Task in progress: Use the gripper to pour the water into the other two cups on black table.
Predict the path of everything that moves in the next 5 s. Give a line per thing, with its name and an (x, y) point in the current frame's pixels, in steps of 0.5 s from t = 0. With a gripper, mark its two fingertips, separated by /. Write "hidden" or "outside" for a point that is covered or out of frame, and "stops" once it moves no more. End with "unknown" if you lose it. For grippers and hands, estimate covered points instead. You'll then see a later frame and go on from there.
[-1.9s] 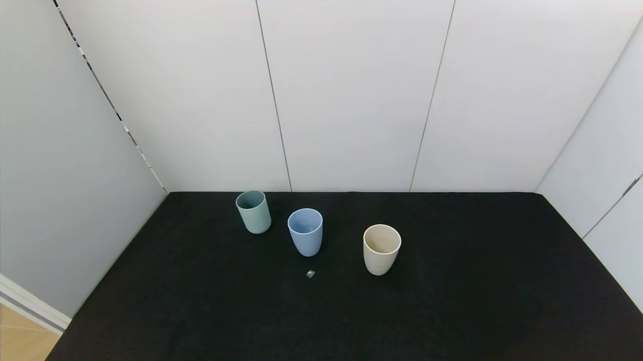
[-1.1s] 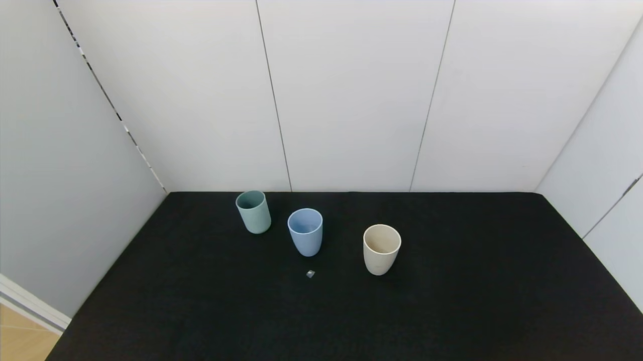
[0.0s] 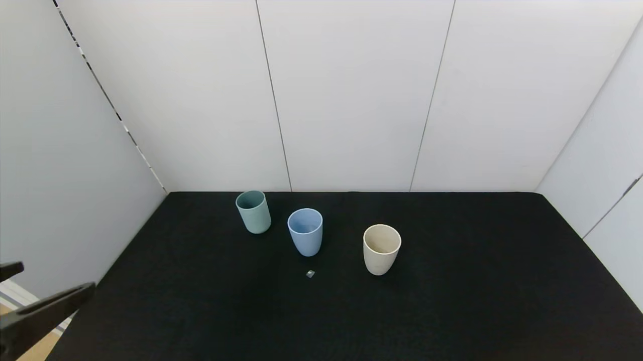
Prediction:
light blue cup: (305, 232) (305, 232) (305, 232) (305, 232) (305, 232) (305, 232) (305, 232) (303, 230) (296, 225) (256, 203) (187, 175)
robot's left gripper: (19, 268)/(91, 282) (145, 249)/(195, 267) (231, 250)/(269, 268) (265, 243)/(302, 257) (280, 236)/(315, 247) (285, 230)/(319, 241) (288, 229)/(321, 240) (292, 231)/(315, 238) (286, 226)/(311, 233) (244, 203)/(271, 209) (172, 177)/(204, 183)

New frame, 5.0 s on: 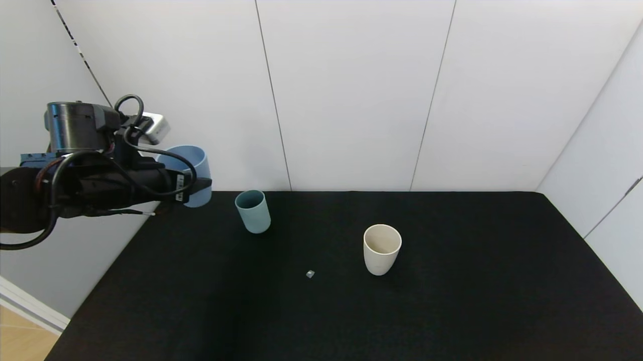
light blue cup: (187, 175) (182, 179) (205, 192) (211, 191) (216, 191) (222, 191) (225, 191) (228, 191) stops
robot's left gripper: (172, 177)/(204, 183) (167, 178)/(197, 188) (189, 188)/(214, 202) (201, 194)/(223, 211) (197, 188)/(219, 206) (199, 184)/(219, 204) (199, 180)/(218, 202) stops

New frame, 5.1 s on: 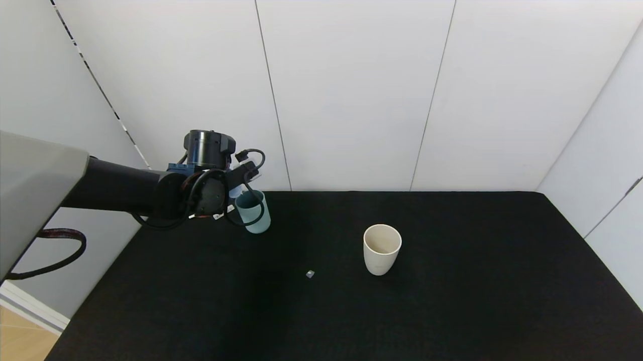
light blue cup: (231, 189) (226, 182) (221, 180) (233, 183) (277, 188) (321, 203) (344, 212) (352, 215) (351, 217) (347, 219) (345, 218)
robot's left gripper: (201, 177)/(217, 201) (198, 169)/(218, 191) (193, 171)/(218, 191) (201, 180)/(232, 197) (253, 182)/(284, 202) (295, 195)/(322, 216) (318, 200)/(340, 223) (328, 202)/(345, 227) (336, 206)/(349, 233) stops

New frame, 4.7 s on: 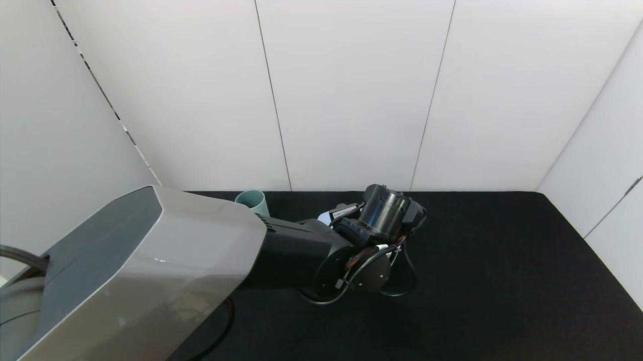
light blue cup: (346, 220) (345, 217) (344, 216) (346, 210) (333, 202) (316, 194) (299, 186) (293, 208) (294, 226) (296, 237) (297, 240)
robot's left gripper: (339, 209)/(347, 237) (341, 204)/(347, 233) (342, 201)/(346, 231) (344, 194)/(352, 223) (334, 189)/(349, 216) (297, 178)/(323, 198) (280, 182)/(312, 190) (271, 205)/(301, 209) (274, 223)/(303, 227) (279, 235)/(307, 239) (279, 239)/(307, 243)

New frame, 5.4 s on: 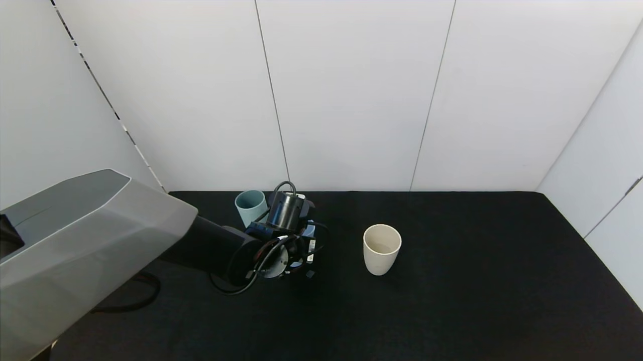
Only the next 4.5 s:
robot's left gripper: (278, 239)/(308, 244) (273, 238)/(310, 244) (267, 228)/(309, 235) (248, 218)/(296, 226) (192, 212)/(253, 220) (110, 221)/(189, 224) outside/(85, 260) outside/(24, 335) outside outside

